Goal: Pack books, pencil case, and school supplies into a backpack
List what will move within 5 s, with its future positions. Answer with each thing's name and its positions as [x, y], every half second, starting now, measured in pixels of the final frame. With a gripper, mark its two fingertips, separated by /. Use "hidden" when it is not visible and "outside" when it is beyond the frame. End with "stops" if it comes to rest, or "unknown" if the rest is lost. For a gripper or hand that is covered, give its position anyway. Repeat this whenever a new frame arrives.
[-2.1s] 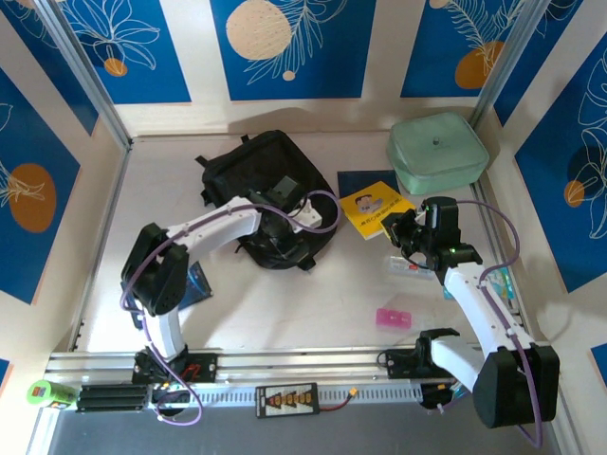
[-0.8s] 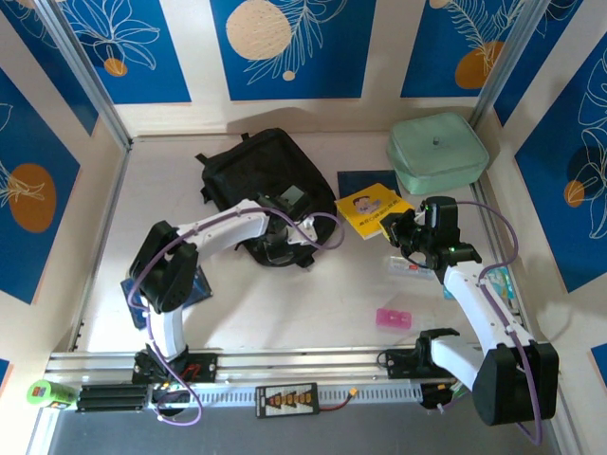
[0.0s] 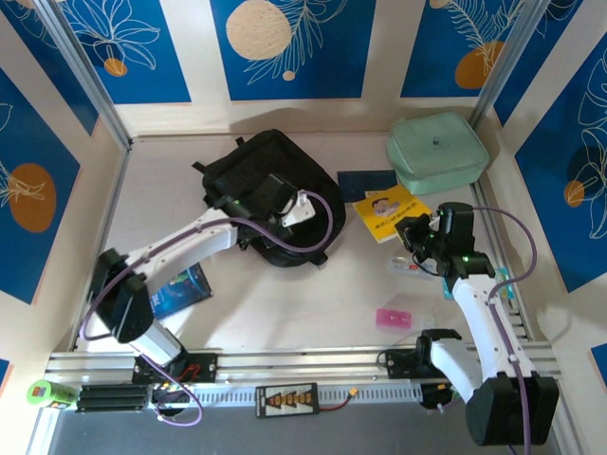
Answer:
yellow book: [392, 212] [357, 214] [322, 212] [298, 203] hidden [280, 198] hidden hidden hidden hidden hidden
blue illustrated book: [166, 289] [166, 289] [166, 289] [166, 289] [166, 289] [166, 289] [166, 289] [166, 289] [168, 287] [189, 281] [222, 281]
robot's left gripper: [279, 219]/[279, 219] [278, 197]/[278, 197] [284, 201]/[284, 202] [288, 202]/[288, 202] [286, 203]/[287, 204] [281, 207]/[281, 208] [264, 215]/[288, 234] [187, 247]/[220, 239] [164, 273]/[193, 255] [196, 263]/[222, 251] [228, 268]/[256, 259]
robot's right gripper: [407, 224]/[408, 227] [376, 223]/[378, 226] [334, 212]/[335, 214] [311, 204]/[312, 206] [297, 195]/[299, 199] [312, 194]/[322, 206] [364, 204]/[380, 219] [335, 200]/[357, 212] [326, 199]/[346, 210] [326, 201]/[346, 211] [314, 204]/[335, 212]

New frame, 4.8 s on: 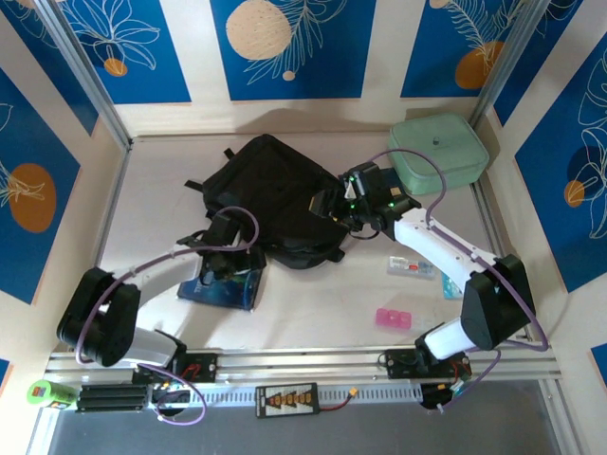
blue illustrated book: [222, 281] [223, 282] [225, 281] [228, 282] [232, 283] [234, 282] [236, 278] [236, 269] [226, 233] [250, 190] [272, 169]
robot's left gripper: [232, 267]/[258, 260] [194, 265]/[218, 247] [180, 296]/[201, 273] [184, 299]/[201, 279] [194, 299]/[208, 283] [204, 296]/[214, 283] [214, 283]/[223, 271] [222, 272]/[225, 268] [205, 239]/[207, 237] [239, 186]/[240, 184] [258, 171]/[259, 169]
robot's right gripper: [323, 202]/[344, 212] [274, 212]/[293, 213] [234, 248]/[247, 243] [246, 257]/[251, 254] [263, 267]/[267, 265] [264, 265]/[267, 264] [270, 261]/[273, 261] [268, 262]/[272, 261] [271, 216]/[286, 218] [310, 191]/[322, 211] [309, 173]/[310, 199]

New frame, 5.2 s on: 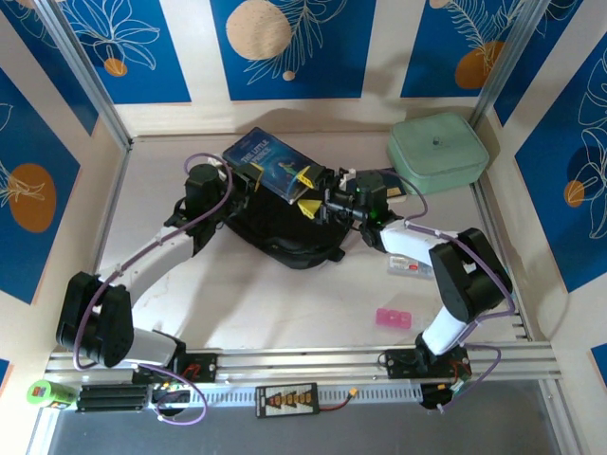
black backpack: [278, 200] [278, 200] [278, 200] [276, 201] [270, 203] stops
blue illustrated book: [274, 165] [280, 172] [303, 185] [334, 189] [353, 198] [367, 203] [373, 203] [378, 203] [392, 201] [349, 212] [320, 216]
robot's left gripper: [259, 169]/[259, 167] [259, 171]/[259, 169] [251, 207]/[263, 191] [264, 211]/[280, 200] [251, 210]/[274, 208] [287, 235]/[304, 252] [290, 247]/[296, 259] [291, 248]/[293, 253] [289, 221]/[289, 222] [281, 205]/[281, 206] [284, 204]/[284, 205]
robot's right gripper: [306, 169]/[305, 194] [300, 170]/[300, 174] [330, 186]/[331, 189] [361, 198]/[363, 200] [378, 206]/[380, 208] [394, 208]/[395, 210] [395, 208]/[396, 211] [399, 209]/[400, 212] [412, 209]/[413, 212] [373, 218]/[374, 220] [339, 215]/[341, 217]

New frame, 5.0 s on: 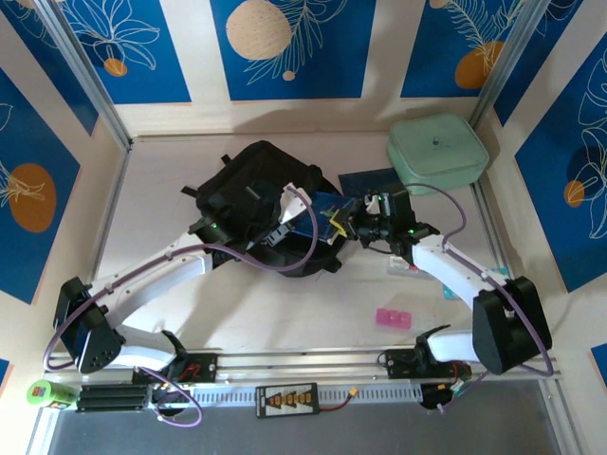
black backpack: [270, 207] [270, 207] [270, 207] [270, 208] [261, 216] stops
blue illustrated book: [320, 216] [303, 211] hidden hidden hidden hidden hidden hidden hidden hidden hidden
navy notebook with yellow label: [372, 188] [372, 188] [372, 188] [372, 188] [372, 188] [372, 187] [369, 190] [360, 229] [358, 240] stops
robot's left gripper: [284, 204]/[284, 205] [284, 203]/[285, 204] [279, 199]/[279, 200] [262, 206]/[263, 207] [221, 207]/[237, 215] [214, 214]/[248, 228] [221, 216]/[255, 229] [247, 206]/[279, 217] [304, 207]/[331, 215] [333, 218]/[352, 225] [332, 230]/[348, 238]
robot's right gripper: [340, 215]/[341, 217] [318, 211]/[320, 213] [297, 201]/[300, 206] [316, 201]/[326, 216] [365, 190]/[379, 206] [350, 174]/[364, 186] [347, 182]/[362, 194] [348, 235]/[364, 246] [382, 224]/[396, 235] [388, 238]/[396, 243] [385, 240]/[392, 245]

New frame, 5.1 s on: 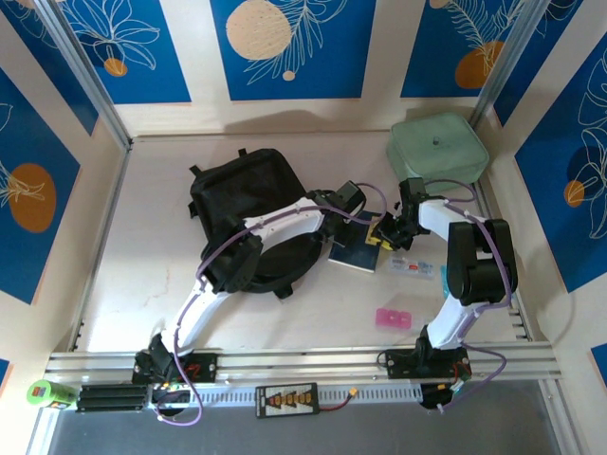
navy notebook with yellow label: [358, 240] [357, 239] [357, 239] [367, 220] [348, 215] [329, 210] [310, 206] [288, 191] [267, 175] [286, 178] [306, 180]
robot's left gripper: [333, 231]/[348, 239] [335, 234]/[348, 241] [336, 233]/[348, 241] [324, 199]/[349, 209] [286, 209]/[308, 203] [295, 203]/[303, 198] [291, 194]/[292, 194] [258, 172]/[259, 171] [245, 177]/[246, 175] [242, 174]/[242, 173] [238, 192]/[245, 177]
robot's right gripper: [384, 239]/[392, 244] [383, 234]/[389, 238] [387, 236]/[388, 237] [392, 214]/[392, 215] [376, 196]/[376, 196] [346, 200]/[346, 200] [343, 195]/[353, 204] [323, 196]/[334, 218] [291, 180]/[298, 203] [287, 169]/[289, 183] [297, 182]/[298, 184]

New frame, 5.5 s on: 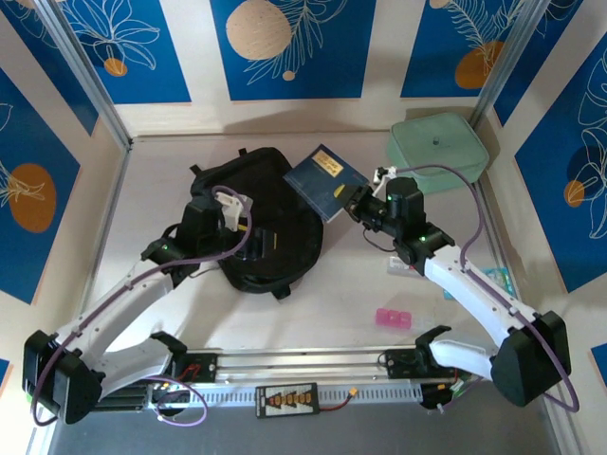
navy notebook with yellow label: [326, 183] [355, 193] [363, 199] [367, 203] [372, 208] [380, 217] [352, 230] [324, 224] [299, 211] [280, 207] hidden
robot's left gripper: [245, 229]/[271, 234] [243, 242]/[267, 267] [248, 255]/[261, 281] [250, 251]/[257, 266] [258, 251]/[259, 252] [258, 224]/[259, 225] [271, 210]/[272, 211] [272, 212]/[273, 213] [272, 211]/[273, 212] [275, 209]/[276, 210] [278, 210]/[279, 210]
robot's right gripper: [346, 186]/[347, 188] [374, 199]/[376, 201] [386, 201]/[387, 204] [387, 207]/[388, 209] [389, 211]/[390, 214] [397, 218]/[399, 221] [377, 233]/[379, 236] [339, 228]/[341, 231] [316, 214]/[318, 217] [299, 205]/[301, 208] [304, 211]/[314, 225]

